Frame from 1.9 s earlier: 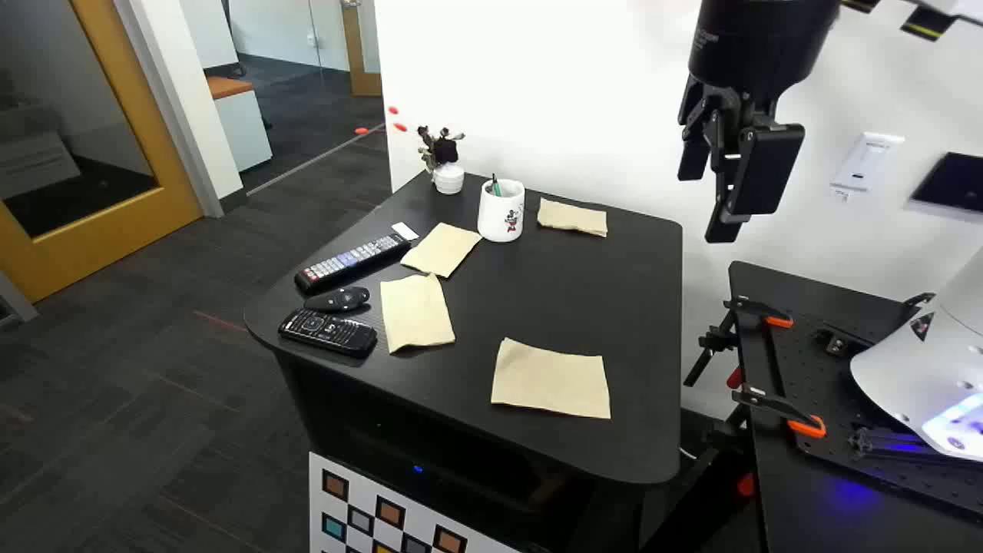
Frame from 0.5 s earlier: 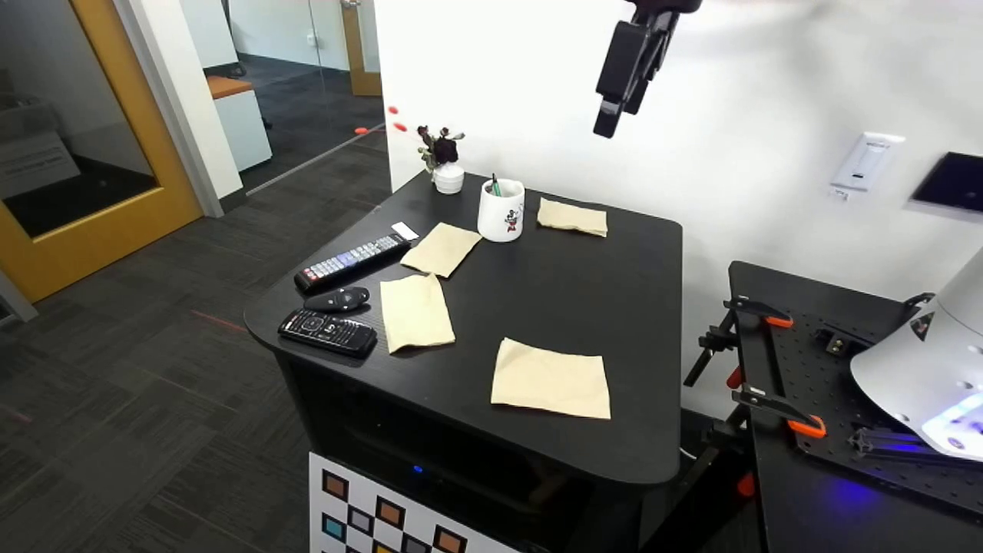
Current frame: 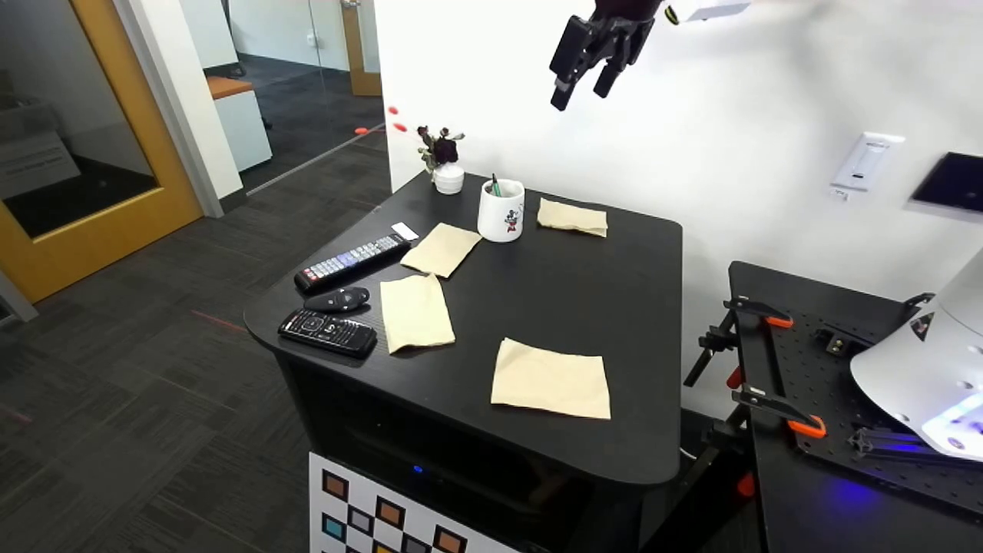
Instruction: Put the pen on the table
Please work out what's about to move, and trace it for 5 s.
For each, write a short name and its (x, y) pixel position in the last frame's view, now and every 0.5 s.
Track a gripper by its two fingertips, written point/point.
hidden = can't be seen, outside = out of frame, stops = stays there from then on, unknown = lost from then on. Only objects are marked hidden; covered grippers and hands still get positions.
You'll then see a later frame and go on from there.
gripper: (596, 93)/(558, 105) (598, 97)/(557, 110) (599, 107)/(557, 119) (578, 123)/(539, 131) (552, 130)/(514, 138) (534, 144)/(497, 153) (529, 156)/(492, 164) (527, 162)/(492, 171) (516, 169)/(494, 176) (514, 177)/(499, 183) (513, 185)/(500, 190)

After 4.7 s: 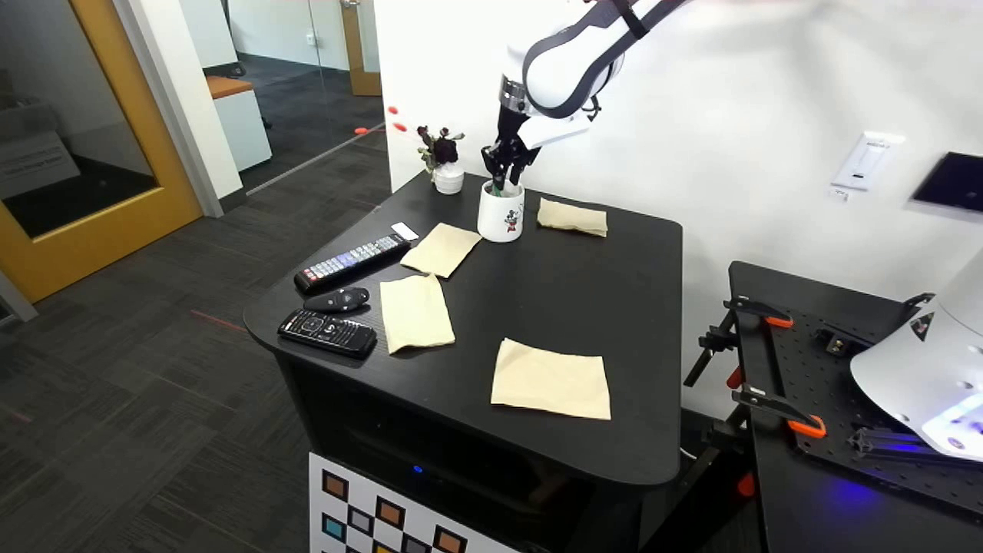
green pen: (502, 203) (502, 203) (502, 203) (502, 203) (503, 203) (504, 204) (505, 197) (513, 182) (525, 167) (539, 173) (554, 199)
gripper: (513, 181)/(500, 186) (512, 186)/(498, 191) (509, 187)/(496, 192) (505, 196)/(492, 201) (503, 187)/(492, 191) (499, 187)/(495, 189) (499, 181)/(495, 183) (508, 160)/(504, 161) (522, 132)/(518, 133) (537, 138)/(533, 139) (546, 168)/(542, 170)

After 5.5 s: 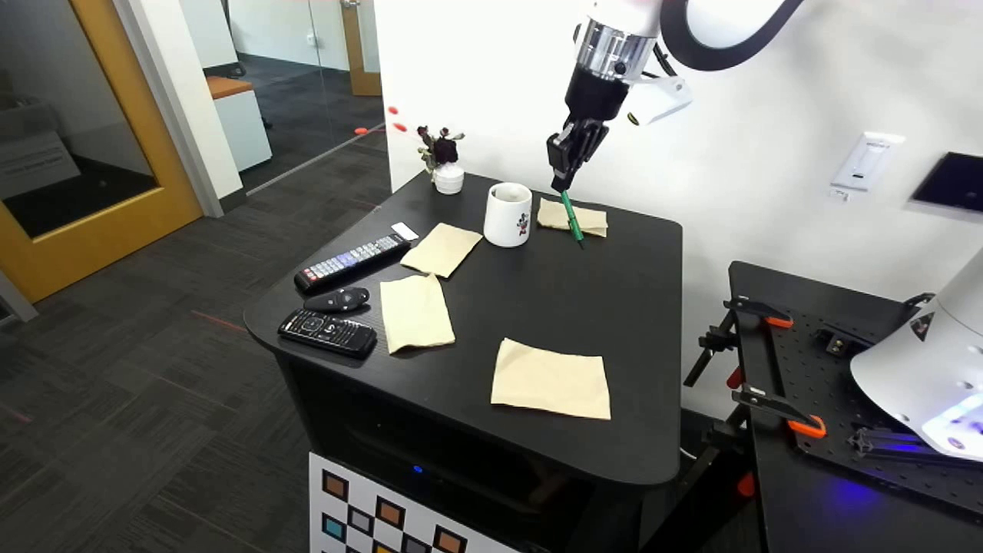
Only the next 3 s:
green pen: (571, 217) (579, 226) (577, 235) (575, 248) (568, 261) (561, 273) (556, 283)
gripper: (561, 185)/(557, 187) (566, 197)/(563, 199) (562, 207)/(558, 210) (560, 226)/(556, 229) (551, 245)/(548, 248) (544, 260)/(538, 265) (549, 252)/(528, 271)

